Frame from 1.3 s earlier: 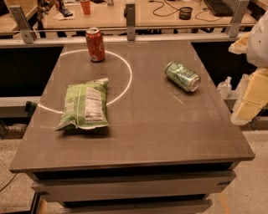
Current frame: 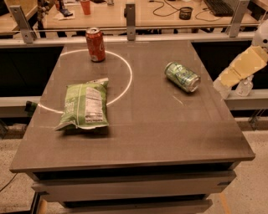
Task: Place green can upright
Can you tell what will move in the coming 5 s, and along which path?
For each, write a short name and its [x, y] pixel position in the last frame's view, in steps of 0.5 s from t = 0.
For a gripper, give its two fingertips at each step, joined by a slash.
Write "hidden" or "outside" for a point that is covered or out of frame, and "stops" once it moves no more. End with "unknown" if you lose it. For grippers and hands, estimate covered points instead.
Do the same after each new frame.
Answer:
green can: [182, 77] [181, 78] [180, 78] [180, 78] [181, 78] [182, 77] [182, 77] [182, 77] [183, 73] [183, 63] [179, 51]
robot gripper: [217, 89]/[226, 85] [201, 77]/[212, 73] [187, 69]/[200, 64] [175, 66]/[192, 59] [166, 68]/[188, 59] [165, 75]/[187, 63] [166, 81]/[188, 67] [169, 84]/[187, 70] [173, 81]/[184, 66] [174, 71]/[184, 57] [169, 59]/[177, 42]

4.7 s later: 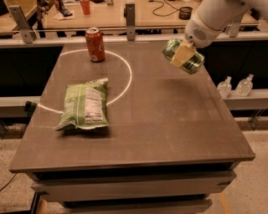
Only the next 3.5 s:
green can: [183, 56] [180, 50] [183, 47] [182, 56] [180, 62] [180, 67] [179, 73] [179, 79]
robot gripper: [173, 64]/[183, 51] [170, 59]/[178, 41] [173, 56]/[181, 38] [173, 65]/[180, 47] [172, 71]/[178, 53] [172, 75]/[178, 58] [172, 80]/[178, 65] [172, 86]/[178, 71]

